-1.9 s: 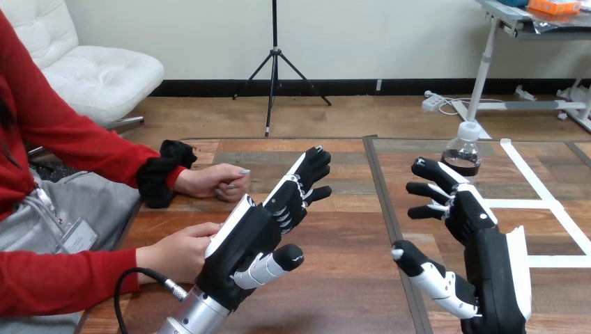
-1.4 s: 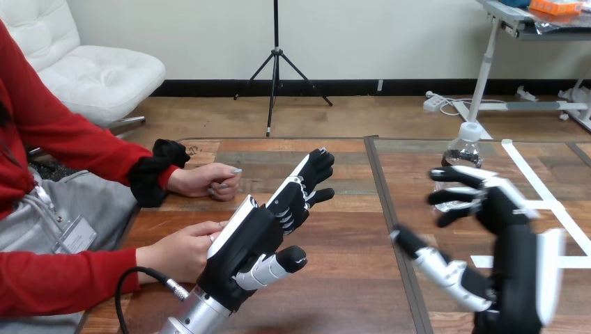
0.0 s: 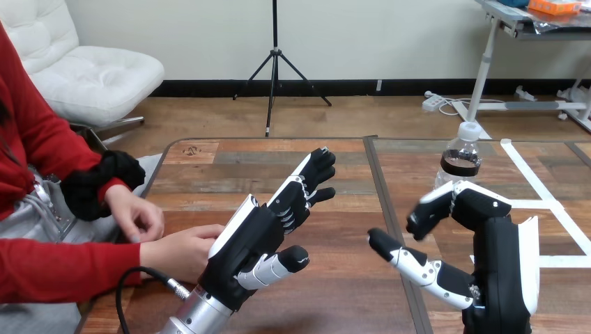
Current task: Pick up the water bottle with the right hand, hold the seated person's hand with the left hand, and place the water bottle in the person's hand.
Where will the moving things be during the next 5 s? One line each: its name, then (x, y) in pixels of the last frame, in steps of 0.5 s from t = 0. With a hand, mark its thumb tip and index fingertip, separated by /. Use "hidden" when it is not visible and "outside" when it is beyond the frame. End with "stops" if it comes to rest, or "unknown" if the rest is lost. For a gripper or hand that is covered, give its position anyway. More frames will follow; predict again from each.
right robot hand: (371, 236)/(411, 224) (381, 234)/(421, 205) (390, 232)/(431, 185) (402, 228)/(445, 168) (423, 210)/(473, 155) (442, 183)/(495, 130) (452, 177)/(512, 123) (457, 175)/(520, 125) (458, 173)/(523, 125) (459, 171)/(523, 131) (457, 174)/(518, 141)
human hand on the right: (137, 239)/(151, 235) (151, 231)/(163, 227) (164, 222)/(175, 219) (177, 213)/(186, 212) (193, 193)/(196, 204) (229, 161)/(221, 176) (233, 171)/(220, 185) stops

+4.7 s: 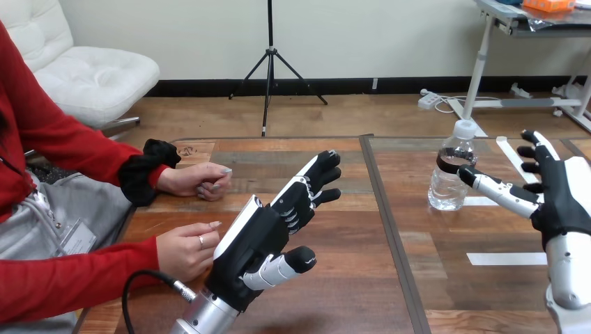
right robot hand: (460, 171)/(524, 134) (454, 178)/(513, 146) (446, 184)/(501, 156) (440, 187)/(494, 161) (436, 188)/(490, 163) (433, 187)/(486, 165) (431, 186)/(482, 164) (428, 185)/(480, 163) (427, 179)/(479, 158) (425, 171)/(477, 149) (422, 169)/(473, 147)

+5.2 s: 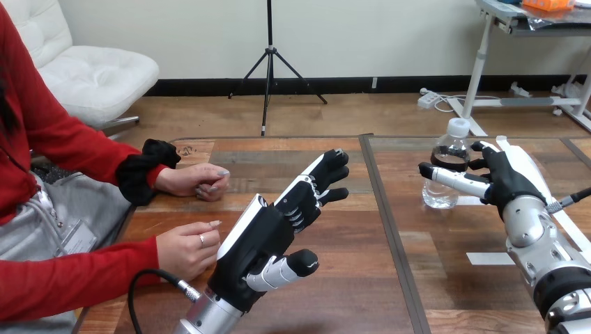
clear water bottle with black band: (448, 166) (442, 165) (435, 164) (432, 164) stops
left robot hand: (313, 264)/(341, 152) (314, 264)/(341, 152) (313, 262)/(341, 151) (311, 260)/(339, 148) (309, 258)/(336, 145) (307, 257)/(335, 144) (305, 257)/(333, 144) (304, 257)/(331, 143) stops
right robot hand: (421, 168)/(472, 146) (419, 164)/(467, 145) (419, 167)/(459, 145) (421, 170)/(453, 146) (422, 170)/(451, 146) (422, 168)/(449, 144) (420, 164)/(449, 139) (416, 161)/(448, 136) (415, 159)/(449, 140) (418, 158)/(456, 145) (421, 157)/(460, 149)

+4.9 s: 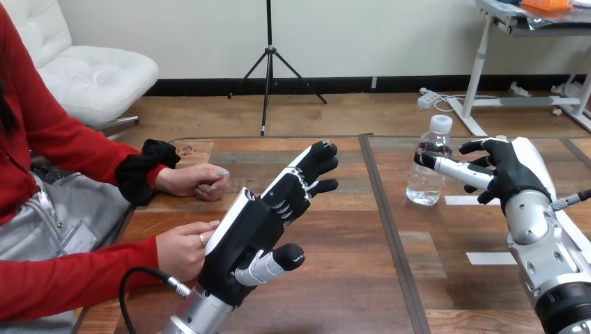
right robot hand: (421, 158)/(461, 149) (419, 154)/(459, 146) (417, 151)/(457, 143) (419, 155)/(461, 147) (427, 159)/(473, 151) (433, 154)/(482, 145) (433, 148)/(487, 135) (435, 150)/(491, 132) (436, 146)/(495, 124) (437, 141)/(498, 113) (446, 127)/(510, 95)

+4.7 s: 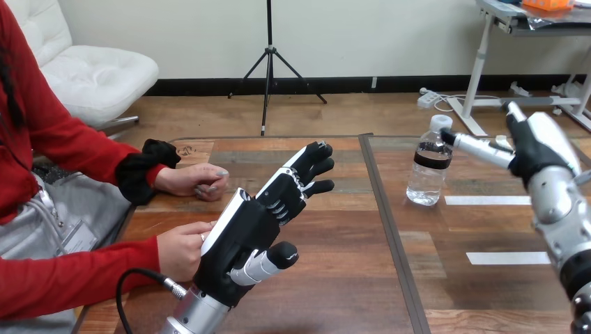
clear water bottle with black band: (430, 162) (430, 162) (430, 162) (430, 162) (430, 162) (430, 162) (430, 162) (421, 160) stops
left robot hand: (293, 255)/(322, 145) (295, 255)/(322, 144) (296, 258)/(324, 147) (299, 260)/(325, 147) (301, 262)/(326, 148) (302, 266)/(328, 150) (304, 268)/(329, 152) (303, 268)/(328, 151) (301, 270)/(325, 152) (296, 273)/(317, 154) (292, 276)/(311, 158)
right robot hand: (442, 134)/(505, 105) (448, 123)/(513, 88) (443, 127)/(510, 88) (438, 131)/(502, 90) (426, 134)/(480, 92) (407, 135)/(454, 85) (383, 135)/(425, 82) (370, 138)/(412, 84) (363, 146)/(403, 92) (360, 148)/(400, 94) (360, 150)/(400, 97)

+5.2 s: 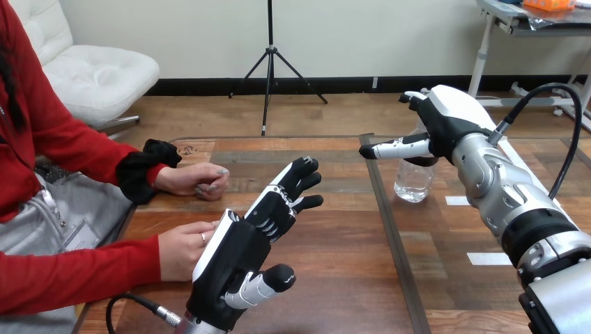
clear water bottle with black band: (418, 159) (415, 162) (413, 169) (422, 185) (435, 203) (441, 210) (438, 210) stops
left robot hand: (291, 278)/(308, 160) (288, 277)/(308, 159) (279, 280)/(303, 158) (266, 288)/(296, 161) (253, 292)/(286, 162) (250, 294)/(285, 164) (249, 297)/(286, 166) stops
right robot hand: (360, 151)/(400, 99) (362, 146)/(397, 100) (370, 147)/(396, 102) (381, 151)/(400, 110) (388, 173)/(403, 141) (390, 185)/(405, 156) (386, 185)/(401, 155) (378, 179)/(395, 149) (374, 165)/(397, 140) (380, 153)/(408, 128) (389, 147)/(422, 113)

